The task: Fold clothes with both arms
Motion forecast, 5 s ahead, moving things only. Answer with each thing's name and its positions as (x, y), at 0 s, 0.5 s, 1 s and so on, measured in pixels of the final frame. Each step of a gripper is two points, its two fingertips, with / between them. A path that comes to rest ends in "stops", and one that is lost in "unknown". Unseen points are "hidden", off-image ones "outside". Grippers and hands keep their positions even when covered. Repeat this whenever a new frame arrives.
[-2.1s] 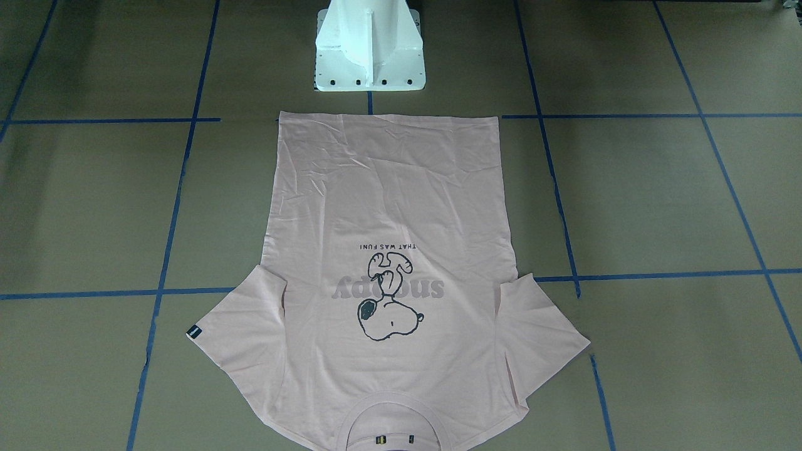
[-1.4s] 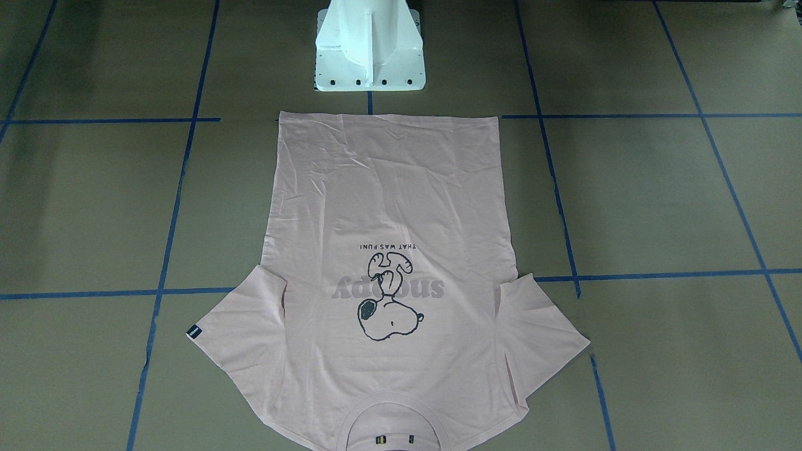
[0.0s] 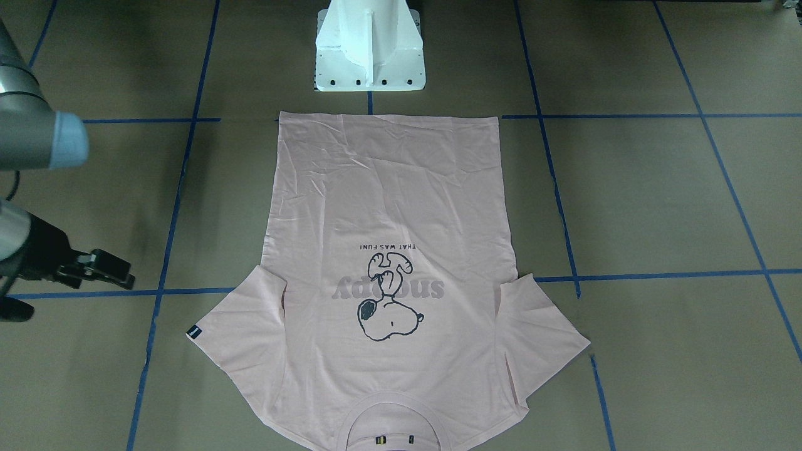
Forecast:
robot's left gripper: outside outside outside outside outside outside outside outside outside outside (754, 208)/(715, 196)
robot's right gripper: (126, 282)/(77, 283) (200, 336)/(161, 327) (208, 343)/(176, 336) (206, 343)/(177, 335) (199, 339)/(191, 337) (219, 341)/(218, 341) (271, 327)/(270, 327) (285, 337)/(284, 337) (283, 355)/(280, 355) (305, 357)/(272, 350) (300, 307)/(252, 301)

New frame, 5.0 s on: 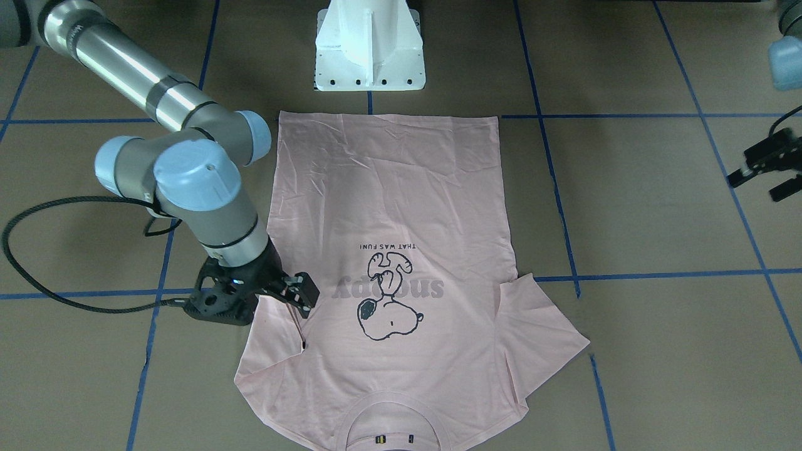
robot's left gripper: (757, 206)/(718, 194) (688, 270)/(645, 268) (616, 323)/(577, 322) (595, 337)/(571, 336) (590, 343)/(572, 342) (571, 344)/(571, 344) (514, 341)/(514, 341) (490, 363)/(490, 363) (490, 355)/(476, 355) (508, 292)/(480, 288) (524, 237)/(497, 232)
robot's right gripper: (302, 309)/(254, 303) (243, 262)/(198, 259) (218, 235)/(174, 233) (217, 232)/(173, 231) (215, 234)/(172, 232) (215, 235)/(171, 233) (217, 237)/(174, 235) (216, 245)/(173, 241) (220, 250)/(178, 249) (260, 224)/(220, 221) (311, 160)/(274, 157)

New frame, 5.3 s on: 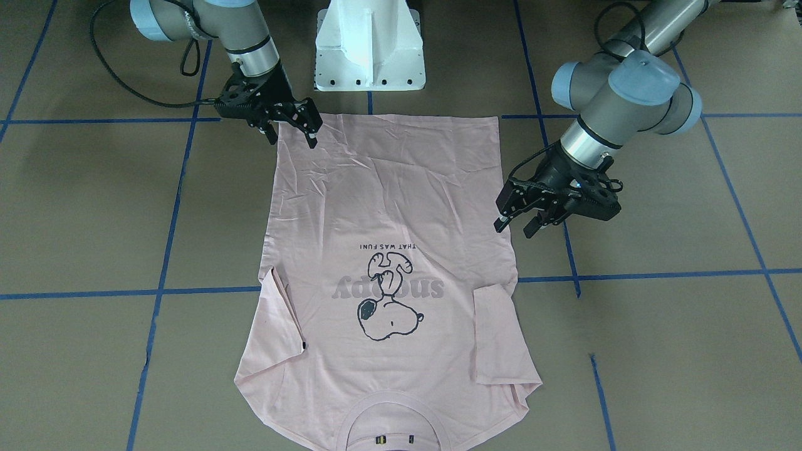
robot's left gripper: (525, 236)/(498, 230) (527, 236)/(497, 230) (528, 236)/(498, 231) (530, 238)/(499, 232) (531, 239)/(500, 233) (531, 238)/(500, 233) (519, 198)/(492, 198) (494, 135)/(470, 141) (488, 115)/(465, 123) (490, 110)/(469, 118) (486, 112)/(472, 117)
robot's right gripper: (313, 141)/(279, 136) (307, 131)/(280, 121) (301, 127)/(281, 118) (298, 126)/(278, 116) (296, 125)/(278, 116) (289, 118)/(288, 118) (285, 107)/(284, 107) (271, 100)/(271, 99) stops

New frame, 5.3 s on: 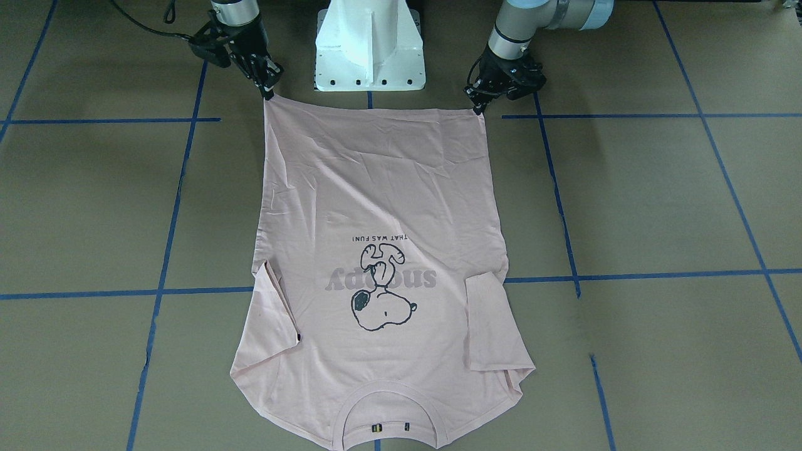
pink Snoopy T-shirt: (381, 276) (375, 260) (374, 263) (376, 276) (378, 289) (377, 297) stops
robot's left gripper: (478, 114)/(477, 114) (463, 89)/(462, 89) (461, 53)/(460, 54) (467, 118)/(466, 118) (508, 228)/(508, 228) (517, 304)/(517, 304) (523, 328)/(523, 328) (520, 328)/(518, 329) (528, 292)/(504, 296) (536, 276)/(507, 278) (540, 277)/(512, 279)
robot's right gripper: (270, 99)/(269, 99) (260, 90)/(260, 90) (243, 78)/(243, 78) (259, 147)/(259, 147) (243, 251)/(242, 250) (241, 341)/(240, 340) (244, 364)/(244, 363) (258, 369)/(239, 358) (272, 312)/(231, 298) (265, 249)/(232, 236) (265, 237)/(244, 224)

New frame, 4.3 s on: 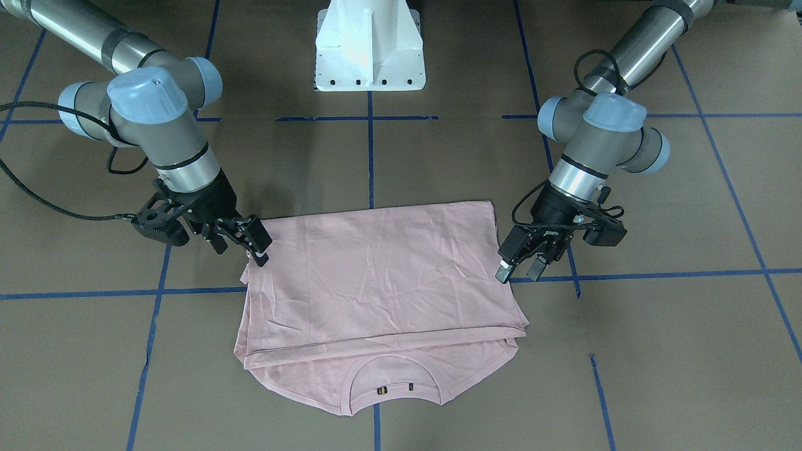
pink Snoopy T-shirt: (378, 303) (378, 303) (378, 303) (378, 303) (378, 303) (378, 303) (359, 266) (332, 215) (305, 164) stops
robot's left gripper: (531, 280)/(502, 282) (539, 276)/(511, 277) (539, 278)/(511, 279) (536, 277)/(509, 279) (534, 275)/(507, 277) (528, 269)/(500, 269) (526, 267)/(498, 266) (514, 254)/(486, 249) (495, 227)/(468, 223) (460, 174)/(431, 180) (453, 146)/(427, 158)
robot's right gripper: (264, 268)/(226, 256) (265, 240)/(243, 228) (262, 236)/(241, 223) (262, 234)/(241, 221) (259, 233)/(243, 223) (254, 227)/(253, 227) (247, 207)/(247, 207) (251, 92)/(251, 92) (259, 39)/(249, 36) (276, 66)/(245, 58) (263, 119)/(228, 114)

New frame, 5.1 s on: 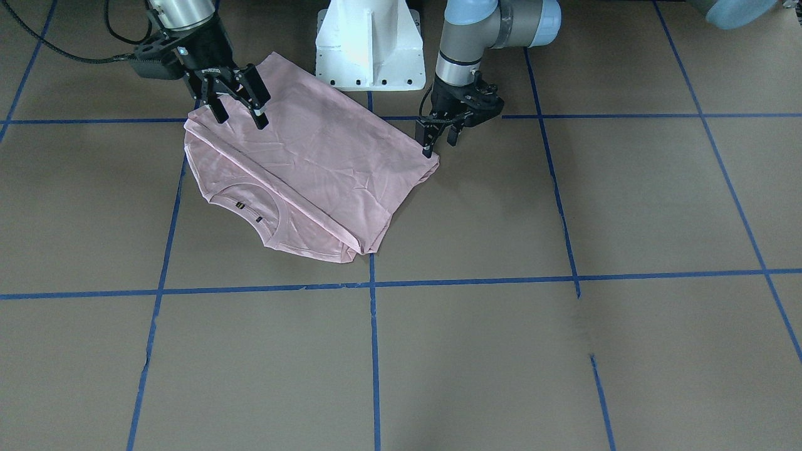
pink Snoopy T-shirt: (305, 163) (305, 163) (305, 163) (317, 169) (338, 184) (362, 216) (385, 250) stops
robot's left gripper: (451, 146)/(427, 157) (442, 151)/(426, 159) (437, 155)/(431, 157) (439, 161)/(438, 161) (463, 201)/(463, 201) (483, 313)/(483, 313) (503, 324)/(482, 331) (510, 285)/(487, 289) stops
robot's right gripper: (263, 128)/(227, 123) (272, 143)/(235, 138) (273, 144)/(235, 139) (272, 145)/(235, 139) (269, 147)/(231, 140) (272, 148)/(235, 141) (306, 156)/(268, 150) (340, 150)/(309, 140) (341, 154)/(315, 144) stops

